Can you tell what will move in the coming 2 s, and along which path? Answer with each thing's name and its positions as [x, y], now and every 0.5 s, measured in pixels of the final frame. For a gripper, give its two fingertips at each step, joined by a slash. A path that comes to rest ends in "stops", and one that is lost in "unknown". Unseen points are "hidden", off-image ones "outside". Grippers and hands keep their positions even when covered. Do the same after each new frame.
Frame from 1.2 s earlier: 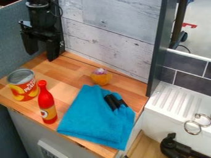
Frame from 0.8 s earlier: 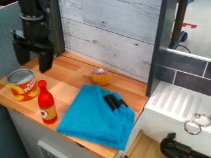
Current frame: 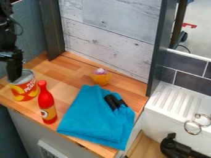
can of peaches: [23, 85] [23, 85] [23, 85] [44, 76] [69, 63]
black robot gripper: [0, 75]/[13, 81] [0, 85]/[4, 95] [0, 93]/[8, 102] [24, 81]/[37, 89] [53, 68]/[65, 75]

